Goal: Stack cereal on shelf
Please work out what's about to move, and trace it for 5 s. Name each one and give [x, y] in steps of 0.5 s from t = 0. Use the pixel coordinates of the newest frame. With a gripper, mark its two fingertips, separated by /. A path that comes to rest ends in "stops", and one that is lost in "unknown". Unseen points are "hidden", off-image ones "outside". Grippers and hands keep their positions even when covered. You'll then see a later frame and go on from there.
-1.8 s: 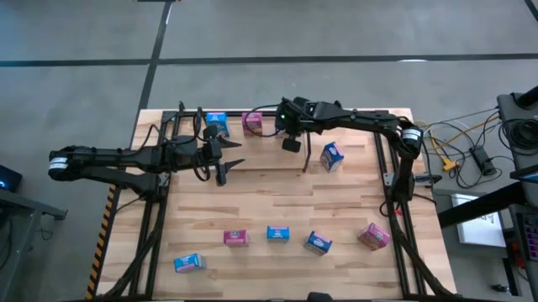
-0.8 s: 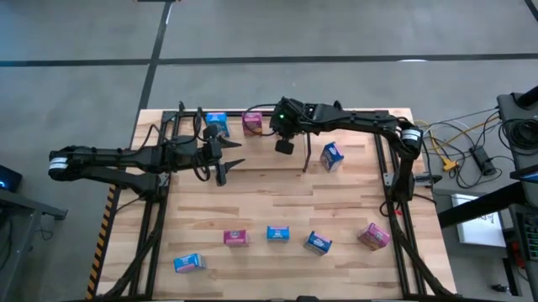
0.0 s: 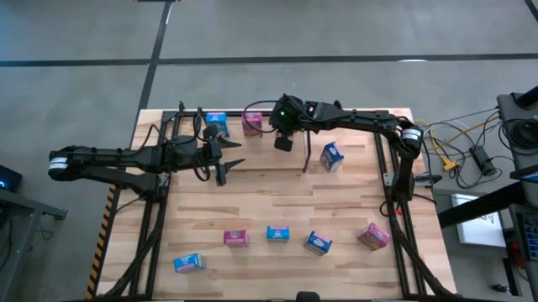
robot's left gripper: [242, 146]/[244, 158] [242, 146]/[244, 158] [242, 146]/[244, 158] [242, 151]/[244, 163] [247, 157]/[250, 169] [253, 143]/[256, 151] [251, 133]/[251, 133] [249, 129]/[249, 129] [254, 133]/[254, 133] [259, 130]/[259, 130] [258, 129]/[258, 129]
robot's right gripper: [277, 125]/[277, 124] [278, 122]/[278, 122] [275, 131]/[275, 131] [275, 149]/[275, 149] [272, 158]/[272, 158] [285, 153]/[285, 152] [290, 153]/[290, 153] stops

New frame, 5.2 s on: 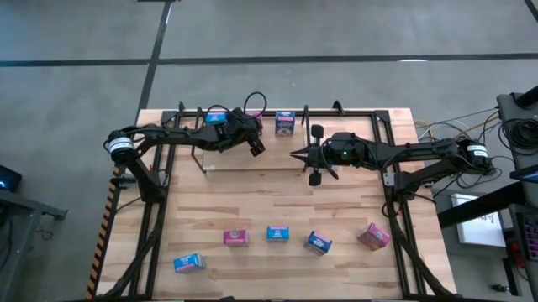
robot's left gripper: [259, 128]/[259, 128] [260, 143]/[260, 143] [262, 178]/[262, 178] [251, 199]/[252, 203] [234, 226]/[238, 243] [215, 244]/[223, 259] [182, 265]/[189, 283] [178, 257]/[183, 275] [182, 254]/[187, 271] [184, 254]/[190, 270] [186, 258]/[191, 271]
robot's right gripper: [290, 154]/[290, 154] [290, 154]/[290, 154] [288, 160]/[288, 160] [288, 167]/[288, 167] stops

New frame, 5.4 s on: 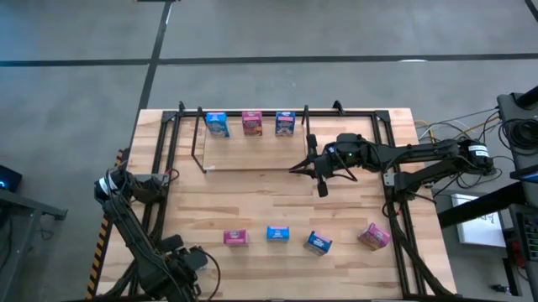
light blue cereal box: [191, 263] [193, 278] [211, 260] [233, 215] [233, 167] [222, 144] [218, 139] stops
robot's left gripper: [188, 262]/[191, 271] [190, 274]/[193, 283] [206, 253]/[209, 263] [234, 208]/[233, 217] [234, 159]/[233, 166] [217, 137]/[216, 143] [219, 133]/[218, 140] [219, 138]/[218, 144] [219, 135]/[219, 141] [219, 133]/[218, 142] [214, 132]/[214, 142]
robot's right gripper: [289, 171]/[288, 171] [289, 171]/[288, 171] [289, 172]/[289, 171] [298, 183]/[298, 183] [302, 195]/[302, 195] [304, 201]/[303, 201] [304, 201]/[304, 201] [304, 200]/[304, 200] [303, 199]/[302, 198] stops

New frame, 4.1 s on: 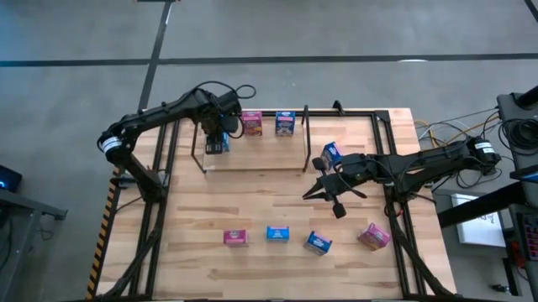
robot's left gripper: [219, 134]/[219, 141] [218, 133]/[218, 142] [216, 130]/[216, 140] [231, 140]/[231, 150] [246, 176]/[243, 187] [249, 186]/[247, 196] [252, 182]/[250, 192] [252, 179]/[250, 189] [240, 163]/[240, 173] [227, 147]/[229, 156] [228, 148]/[230, 157]
robot's right gripper: [303, 199]/[302, 198] [303, 199]/[302, 198] [302, 194]/[301, 194] [301, 193]/[301, 192] [301, 192]/[301, 192] [300, 191]/[300, 191] [299, 185]/[299, 185] [298, 178]/[297, 178] [291, 164]/[291, 164] [287, 161]/[288, 161] [290, 165]/[290, 165]

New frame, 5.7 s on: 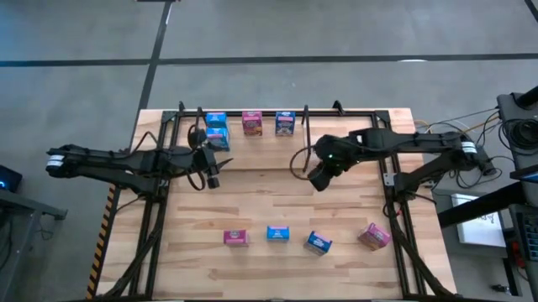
dark blue cereal box: hidden hidden [332, 157] [332, 157] [332, 157] [332, 146] [325, 123] [297, 120] [287, 137] stops
robot's right gripper: [315, 176]/[315, 176] [335, 170]/[336, 170] [328, 155]/[338, 148] [326, 154]/[336, 146] [328, 156]/[335, 151] [331, 152]/[336, 148] [326, 122]/[332, 118] [295, 121]/[299, 115] [283, 148]/[283, 141] [285, 139]/[285, 132] [284, 142]/[284, 136]

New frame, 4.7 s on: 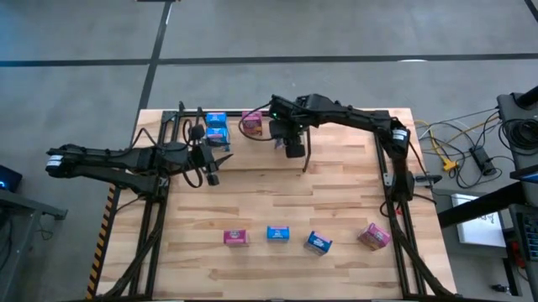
robot's right gripper: [285, 140]/[284, 134] [285, 141]/[284, 135] [283, 140]/[281, 130] [282, 139]/[281, 129] [282, 140]/[282, 131] [282, 140]/[282, 133] [284, 141]/[283, 133] [284, 139]/[283, 128] [285, 136]/[285, 125] [284, 133]/[284, 122] [270, 121]/[271, 114]

